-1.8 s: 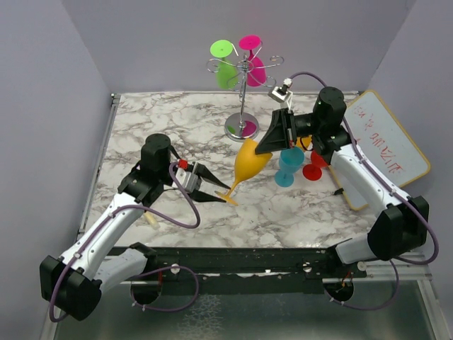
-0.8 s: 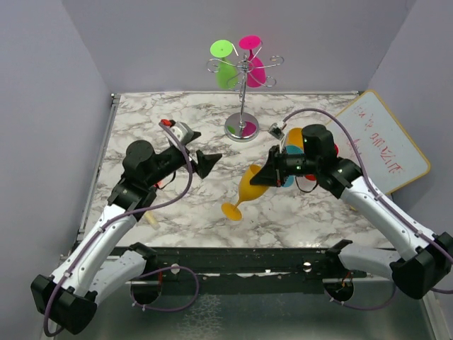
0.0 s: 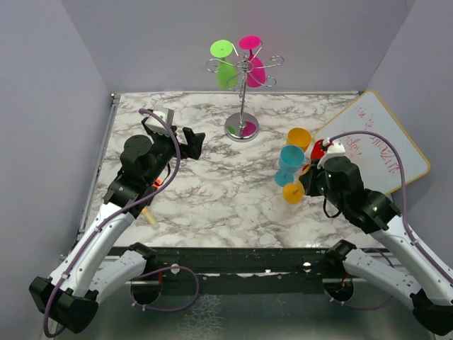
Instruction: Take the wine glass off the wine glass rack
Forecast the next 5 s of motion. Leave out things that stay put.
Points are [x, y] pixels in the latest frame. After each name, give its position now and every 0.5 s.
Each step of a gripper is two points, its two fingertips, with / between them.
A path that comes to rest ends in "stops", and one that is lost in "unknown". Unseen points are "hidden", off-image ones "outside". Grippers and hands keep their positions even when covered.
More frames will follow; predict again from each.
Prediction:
robot's left gripper: [178, 127]/[204, 133] [181, 128]/[206, 134] [183, 132]/[208, 138] [183, 133]/[208, 139] [183, 132]/[208, 139] [184, 132]/[208, 140] [185, 133]/[210, 139] [188, 130]/[212, 136] [185, 93]/[206, 92] [186, 51]/[201, 45] [201, 57]/[208, 50]
robot's right gripper: [301, 177]/[301, 177] [310, 173]/[310, 173] [312, 171]/[312, 171] [309, 167]/[309, 167] [308, 165]/[308, 165] [305, 166]/[309, 167] [297, 153]/[313, 156] [295, 147]/[312, 150] [271, 144]/[287, 145] [272, 142]/[287, 143] [273, 145]/[287, 148]

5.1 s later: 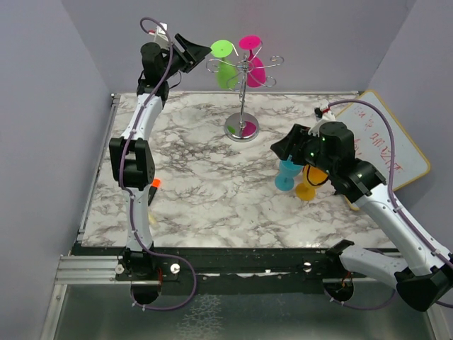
green wine glass: [225, 66] [225, 66] [223, 64] [220, 56] [222, 56] [223, 56] [220, 55] [222, 49] [228, 50] [228, 56] [224, 58]
robot's left gripper: [202, 55]/[208, 48] [212, 48]/[217, 44] [216, 50]/[216, 49] [215, 46]/[215, 46] [216, 46]/[216, 46] [214, 45]/[214, 45] [211, 45]/[211, 45] [210, 38]/[210, 38] [218, 39]/[218, 39] [219, 47]/[219, 47] [211, 45]/[211, 45]

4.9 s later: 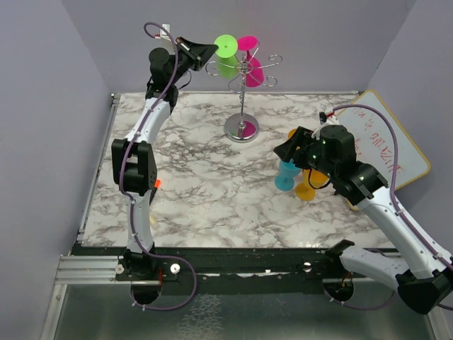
green wine glass: [226, 57] [214, 62] [193, 72] [187, 97] [214, 137] [224, 146] [226, 149] [232, 147] [232, 163] [231, 177] [230, 181]
robot's left gripper: [214, 45]/[214, 45] [201, 47]/[201, 47] [172, 47]/[172, 47] [172, 84]/[172, 84] [211, 133]/[211, 133] [218, 139]/[218, 139] [220, 141]/[220, 141] [213, 138]/[218, 141] [205, 138]/[208, 143] [215, 149]/[214, 155] [222, 169]/[221, 171]
robot's right gripper: [276, 148]/[290, 152] [275, 148]/[288, 153] [270, 149]/[283, 152] [257, 149]/[267, 150] [240, 150]/[248, 150] [236, 147]/[240, 147] [230, 151]/[231, 151] [236, 153]/[236, 153] [247, 185]/[247, 185] [256, 204]/[256, 204] [256, 205]/[256, 205]

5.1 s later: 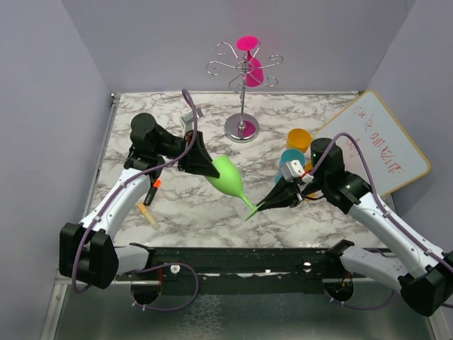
green wine glass: [230, 182] [233, 179] [234, 173] [234, 164] [215, 158] [181, 161] [164, 163] [161, 164] stops
robot's left gripper: [221, 173]/[221, 173] [222, 175]/[222, 175] [225, 170]/[225, 170] [225, 164]/[225, 164] [214, 160]/[214, 160] [190, 161]/[190, 161] [171, 162]/[171, 162] [169, 161]/[179, 164] [163, 150]/[183, 156] [177, 131]/[198, 134] [183, 134]/[204, 138]
robot's right gripper: [257, 207]/[257, 207] [260, 212]/[254, 197] [261, 209]/[256, 187] [262, 207]/[259, 183] [262, 192]/[263, 168] [259, 157]/[272, 141] [275, 131]/[296, 127] [275, 133]/[297, 130] [272, 134]/[294, 131] [270, 117]/[291, 119] [281, 89]/[302, 91]

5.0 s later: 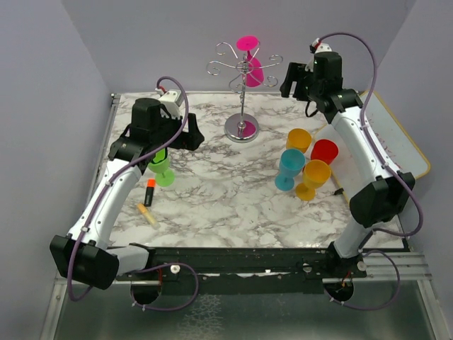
pink wine glass: [251, 64] [251, 64] [251, 64] [251, 64] [255, 67] [257, 72] [257, 76] [257, 80] [259, 82] stops
chrome wine glass rack: [243, 93] [243, 93] [243, 93] [243, 93] [239, 96] [237, 98] [234, 99] stops
robot's right gripper: [281, 88]/[302, 90] [277, 80]/[298, 81] [278, 78]/[298, 81] [275, 90]/[295, 90] [266, 90]/[281, 83] [253, 98]/[267, 94] [237, 105]/[253, 103] [227, 105]/[244, 104] [224, 114]/[242, 111] [257, 122]/[278, 118] [290, 84]/[304, 88]

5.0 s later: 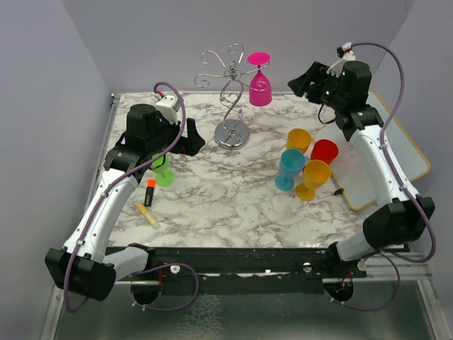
pink wine glass: [260, 82] [260, 81] [259, 83] [260, 82] [260, 81] [257, 77] [263, 72] [266, 70] [262, 74] [257, 71] [256, 70]
robot's right gripper: [290, 83]/[304, 88] [274, 50]/[282, 56] [268, 51]/[273, 56] [265, 55]/[269, 60] [266, 56]/[268, 58] [266, 55]/[266, 56] [270, 55]/[270, 55] [276, 55]/[276, 55] [272, 59]/[272, 59] [264, 54]/[264, 54] [264, 50]/[264, 50]

